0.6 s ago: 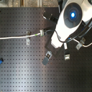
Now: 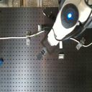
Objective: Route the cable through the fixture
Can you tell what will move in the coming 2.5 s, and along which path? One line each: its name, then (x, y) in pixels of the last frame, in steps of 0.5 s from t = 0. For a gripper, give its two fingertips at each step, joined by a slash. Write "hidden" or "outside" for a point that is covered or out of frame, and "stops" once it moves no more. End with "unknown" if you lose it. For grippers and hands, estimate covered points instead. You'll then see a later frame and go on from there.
white cable with colored bands: (48, 30) (48, 28) (49, 28) (49, 27) (49, 27) (49, 27)
robot's right gripper: (58, 32)/(59, 31) (57, 31)/(57, 31) (56, 32)/(57, 31) (56, 30)/(57, 30) (53, 29)/(54, 28) (52, 30)/(53, 30)

